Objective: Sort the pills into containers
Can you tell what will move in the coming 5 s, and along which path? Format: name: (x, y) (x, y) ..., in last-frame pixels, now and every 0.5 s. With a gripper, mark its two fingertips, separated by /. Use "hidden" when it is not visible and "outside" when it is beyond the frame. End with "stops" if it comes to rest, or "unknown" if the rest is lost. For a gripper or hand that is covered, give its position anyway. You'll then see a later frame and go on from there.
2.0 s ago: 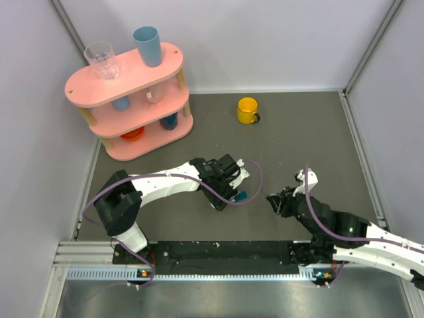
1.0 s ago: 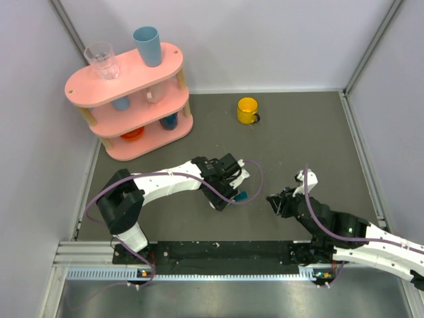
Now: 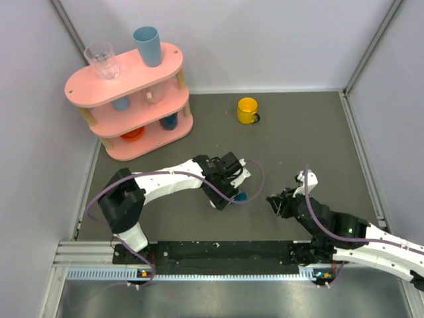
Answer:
white pill bottle: (221, 200) (222, 200) (222, 199) (219, 198) (216, 192) (204, 178) (206, 184) (208, 191) (211, 195) (215, 197) (220, 198)
robot's left gripper: (214, 199)/(221, 209) (213, 200)/(221, 210) (214, 198)/(221, 208) (210, 200)/(218, 210) (211, 198)/(219, 207) (198, 168)/(207, 181) (170, 148)/(182, 161) (204, 180)/(214, 190) (209, 200)/(218, 209) (215, 199)/(223, 209) (213, 201)/(221, 210)

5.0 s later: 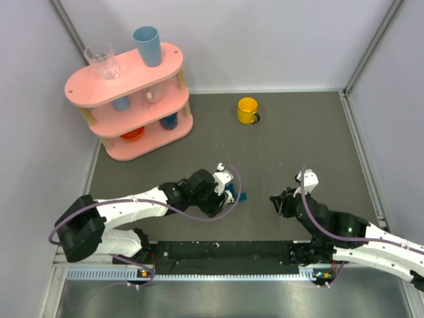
white pill bottle: (220, 198) (220, 198) (220, 198) (221, 198) (221, 199) (222, 199) (222, 199) (222, 199) (221, 198) (219, 196) (203, 187)
robot's left gripper: (213, 201)/(221, 210) (214, 200)/(222, 209) (213, 202)/(221, 212) (214, 200)/(222, 210) (214, 200)/(221, 210) (213, 201)/(221, 210) (213, 201)/(221, 210) (213, 200)/(221, 210) (212, 201)/(220, 210) (212, 199)/(220, 208) (211, 187)/(219, 197)

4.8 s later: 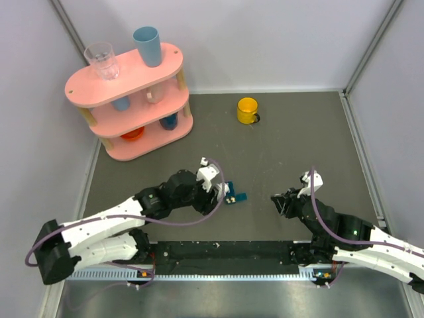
white pill bottle: (216, 192) (173, 177) (127, 176) (174, 171) (198, 172) (210, 172) (219, 171) (223, 170) stops
white bottle cap: (277, 195) (276, 195) (274, 197) (268, 171) (266, 151) (256, 148) (245, 149) (235, 152) (232, 153) stops
robot's left gripper: (211, 194)/(219, 204) (187, 163)/(195, 178) (137, 163)/(145, 182) (183, 167)/(190, 181) (208, 172)/(210, 187) (220, 174)/(219, 190) (228, 174)/(226, 189) (233, 172)/(231, 186) stops
robot's right gripper: (274, 196)/(281, 194) (273, 196)/(280, 194) (271, 198)/(278, 196) (262, 170)/(269, 167) (260, 149)/(263, 143) (246, 149)/(249, 142) (240, 146)/(243, 140) (232, 150)/(235, 144) (229, 151)/(232, 145) (225, 152)/(227, 146) (226, 155)/(229, 149)

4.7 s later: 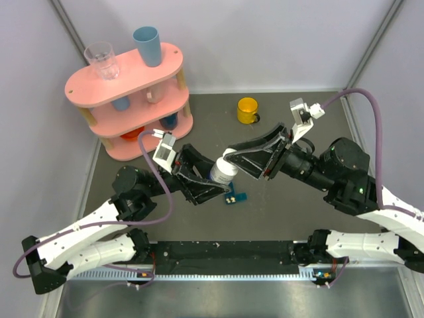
white pill bottle: (223, 171) (222, 172) (221, 171) (222, 170) (222, 170) (222, 175) (218, 178) (218, 168) (218, 160) (219, 152) (219, 149)
white bottle cap: (231, 154) (229, 155) (228, 154) (227, 154) (227, 153) (227, 159) (226, 165) (223, 154) (221, 146) (221, 138) (219, 138)
robot's left gripper: (233, 171)/(231, 186) (231, 171)/(230, 186) (231, 171)/(229, 186) (229, 171)/(229, 184) (230, 170)/(230, 184) (233, 178)/(230, 191) (225, 178)/(224, 193) (225, 168)/(227, 183) (224, 159)/(229, 173) (223, 152)/(231, 164) (219, 149)/(230, 159)
robot's right gripper: (226, 154)/(228, 147) (224, 155)/(227, 149) (222, 155)/(225, 149) (221, 155)/(224, 149) (220, 155)/(223, 149) (219, 162)/(221, 155) (218, 169)/(220, 161) (216, 156)/(219, 150) (214, 148)/(218, 142) (214, 140)/(220, 136) (213, 136)/(221, 133)

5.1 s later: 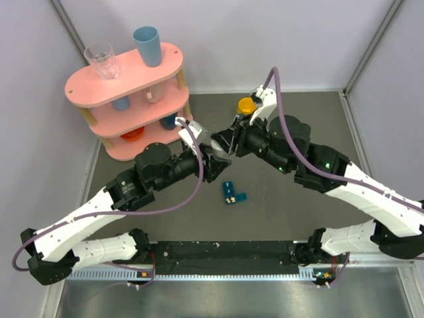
white pill bottle: (219, 148) (219, 147) (219, 147) (219, 148) (220, 146) (220, 143) (218, 139) (213, 141) (212, 162) (220, 188) (225, 193)
white bottle cap: (219, 138) hidden hidden hidden (221, 134) (222, 131) (219, 128) (212, 129) (211, 150) (221, 177) (227, 183)
robot's left gripper: (219, 149)/(230, 159) (217, 149)/(228, 158) (218, 149)/(229, 158) (220, 150)/(231, 159) (223, 149)/(233, 158) (224, 146)/(234, 155) (224, 142)/(234, 152) (217, 137)/(227, 147) (222, 160)/(225, 177) (236, 192)/(227, 212) (241, 195)/(231, 214)
robot's right gripper: (213, 136)/(221, 133) (212, 135)/(221, 133) (213, 134)/(221, 132) (214, 135)/(223, 133) (212, 139)/(224, 135) (212, 142)/(226, 137) (213, 144)/(227, 138) (227, 149)/(240, 140) (251, 173)/(257, 153) (250, 188)/(250, 165) (236, 189)/(235, 171)

